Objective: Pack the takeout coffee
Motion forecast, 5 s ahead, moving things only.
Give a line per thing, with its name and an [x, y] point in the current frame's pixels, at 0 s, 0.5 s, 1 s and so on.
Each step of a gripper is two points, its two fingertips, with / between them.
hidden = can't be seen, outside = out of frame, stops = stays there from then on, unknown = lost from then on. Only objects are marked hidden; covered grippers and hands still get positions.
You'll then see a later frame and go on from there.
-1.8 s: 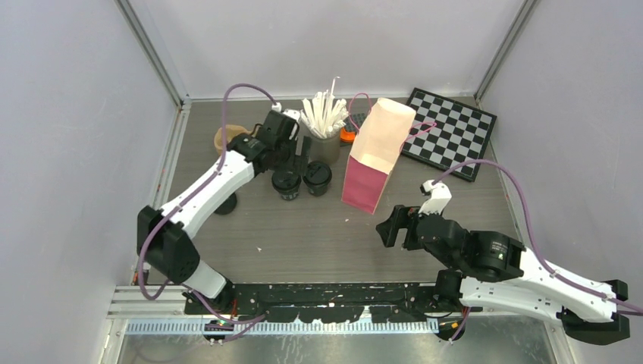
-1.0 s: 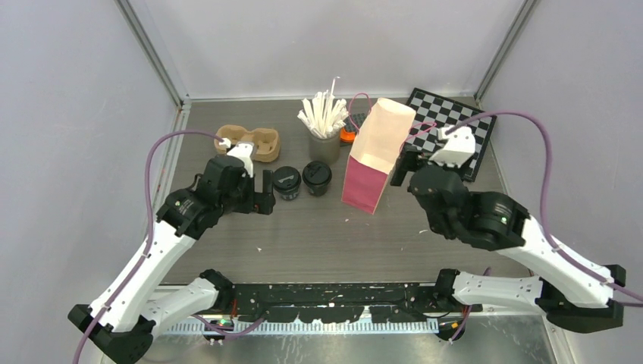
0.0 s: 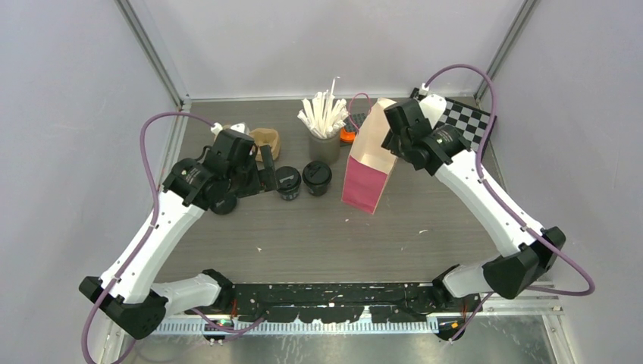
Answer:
paper bag with pink sides and handles: [378, 156] [386, 174] [395, 193] [370, 222] [348, 222] [323, 230] [323, 233] [323, 223] [323, 214] stops
robot's left gripper: [247, 190]/[278, 183] [245, 194]/[276, 185] [238, 191]/[271, 181] [239, 185]/[272, 175] [241, 179]/[274, 167] [216, 187]/[240, 162] [217, 183]/[233, 155] [226, 167]/[238, 141] [234, 149]/[242, 129] [236, 142]/[241, 127] [240, 144]/[244, 130]
robot's right gripper: [392, 142]/[407, 149] [406, 159]/[408, 160] [412, 195]/[413, 195] [400, 217]/[401, 217] [378, 206]/[378, 206] [347, 210]/[348, 209] [344, 198]/[346, 196] [340, 190]/[341, 190] [335, 191]/[347, 178] [358, 191]/[373, 178] [365, 180]/[382, 169]

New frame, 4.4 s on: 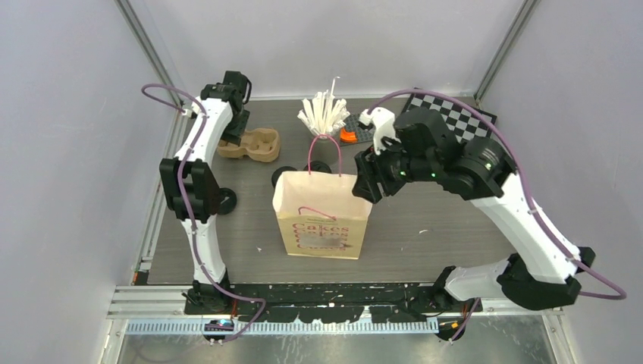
brown pulp cup carrier: [247, 143] [247, 143] [247, 143] [247, 143] [247, 143] [247, 143] [247, 140] [246, 136] [245, 133] [250, 119] [273, 118]
robot's left gripper: [236, 143]/[241, 127] [239, 143]/[243, 129] [242, 143]/[245, 133] [243, 145]/[246, 135] [243, 144]/[245, 136] [242, 145]/[245, 133] [242, 143]/[244, 136] [241, 143]/[243, 136] [234, 131]/[238, 123] [239, 114]/[246, 108] [269, 113]/[279, 113]
robot's right gripper: [354, 191]/[369, 179] [366, 181]/[383, 169] [365, 179]/[382, 168] [365, 180]/[383, 169] [365, 181]/[382, 170] [364, 181]/[381, 170] [363, 182]/[380, 170] [363, 185]/[380, 173] [366, 186]/[382, 174] [367, 181]/[384, 172] [374, 185]/[396, 185]

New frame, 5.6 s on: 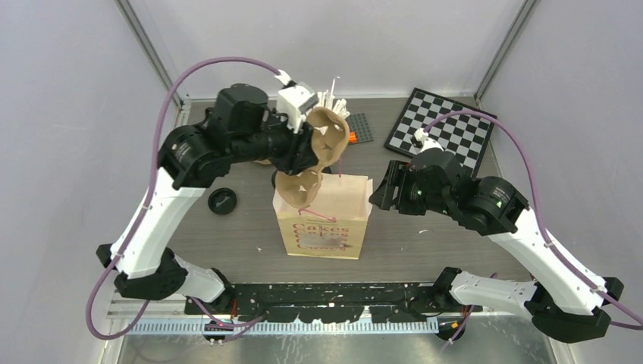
paper bag with pink sides and handles: [323, 214] [323, 214] [323, 214] [323, 214] [323, 214] [323, 214] [346, 212] [360, 212] [360, 211] [366, 205] [399, 212]
brown pulp cup carrier: [312, 156] [324, 168] [329, 176] hidden hidden hidden [343, 219] hidden hidden [362, 215] [406, 209]
robot's left gripper: [308, 151]/[317, 160] [324, 158]/[329, 170] [325, 172]/[327, 185] [322, 174]/[324, 189] [281, 149]/[300, 165] [268, 182]/[284, 189] [321, 198]/[321, 198] [344, 176]/[353, 181] [296, 169]/[316, 174] [320, 181]/[323, 182] [352, 186]/[352, 186]
robot's right gripper: [371, 199]/[391, 202] [381, 200]/[401, 203] [383, 185]/[403, 188] [376, 185]/[398, 188] [363, 190]/[386, 192] [367, 194]/[374, 194] [389, 193]/[401, 193] [407, 185]/[435, 179] [364, 162]/[392, 149] [376, 148]/[376, 148] [400, 166]/[400, 166]

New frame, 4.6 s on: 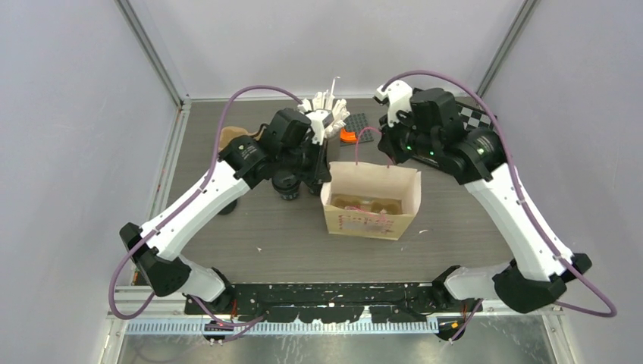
paper bag with pink sides and handles: [371, 200] [397, 213] [381, 219] [364, 224] [347, 227] [325, 217] [284, 224] [259, 219] [259, 210] stops
brown pulp cup carrier: [367, 208] [405, 210] [388, 214] [371, 219] [351, 222] [318, 223] [288, 217] [254, 207] [248, 209] stops
robot's left gripper: [330, 178]/[331, 178] [353, 196]/[353, 197] [356, 203]/[356, 203] [342, 195]/[342, 195] [307, 197]/[307, 197] [279, 213]/[279, 214] [240, 210]/[240, 210] [213, 204]/[214, 204] stops
robot's right gripper: [382, 145]/[382, 145] [401, 182]/[401, 182] [411, 198]/[411, 198] [395, 194]/[411, 175] [376, 143]/[399, 130] [337, 149]/[361, 138] [319, 165]/[340, 150] [310, 176]/[330, 160] [308, 180]/[326, 163] stops

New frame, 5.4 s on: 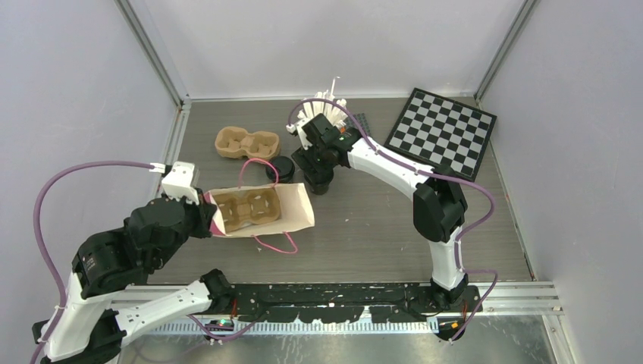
paper bag with pink sides and handles: [259, 210] [261, 208] [258, 209] [257, 210] [255, 210] [255, 208] [250, 205] [256, 204] [260, 204] [261, 204] [289, 202]
brown pulp cup carrier: [247, 209] [247, 210] [245, 211] [244, 211] [242, 212] [243, 213] [243, 213] [248, 211] [254, 209] [261, 208] hidden
black lidded coffee cup: [318, 178] [317, 178] [316, 179] [316, 179] [316, 180] [320, 180] [321, 169] [313, 150] [303, 159] [294, 179] [326, 180]
robot's left gripper: [216, 204]/[217, 204] [217, 204]/[217, 204] [215, 205]/[216, 205] [215, 205]/[215, 205] [213, 206]/[213, 206] [215, 206]/[215, 206] [225, 204]/[225, 204] [229, 204]/[229, 204] [230, 204]/[231, 204] [248, 200]/[248, 200] [299, 191]/[300, 191]
robot's right gripper: [310, 178]/[326, 164] [312, 181]/[330, 165] [309, 180]/[329, 163] [307, 179]/[326, 162] [307, 182]/[325, 167] [313, 183]/[330, 168] [314, 172]/[334, 158] [317, 147]/[339, 131] [288, 182]/[302, 160] [289, 189]/[303, 167] [324, 189]/[342, 167]

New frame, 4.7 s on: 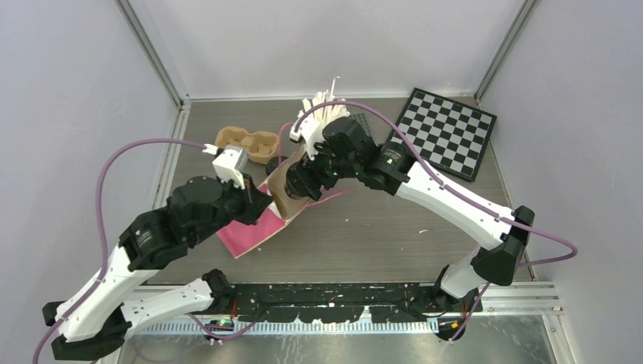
paper bag with pink sides and handles: [268, 204] [309, 200] [368, 195] [360, 199] [354, 205] [354, 215] [357, 218] [355, 218] [353, 213] stops
brown pulp cup carrier: [275, 201] hidden [372, 194] [363, 203] [355, 211] [350, 218] [349, 221] [348, 222] [348, 210] stops
black lidded coffee cup: [300, 181] [351, 179] [371, 182] [358, 195] [348, 208] [348, 222] [347, 224] [343, 225] hidden hidden hidden
robot's left gripper: [273, 197]/[273, 197] [331, 186]/[332, 186] [336, 179]/[337, 179] [320, 191]/[321, 192] [302, 176]/[314, 180] [299, 192]/[315, 197] [296, 203]/[312, 208] [308, 213]/[313, 214] [313, 198]/[313, 198] [308, 200]/[312, 203] [300, 212]/[311, 219]
robot's right gripper: [300, 189]/[315, 166] [352, 187]/[373, 165] [370, 192]/[392, 170] [359, 210]/[375, 186] [345, 218]/[358, 193] [349, 232]/[360, 205] [345, 235]/[356, 207] [336, 231]/[346, 202] [338, 231]/[342, 202] [346, 232]/[350, 203] [351, 235]/[354, 207]

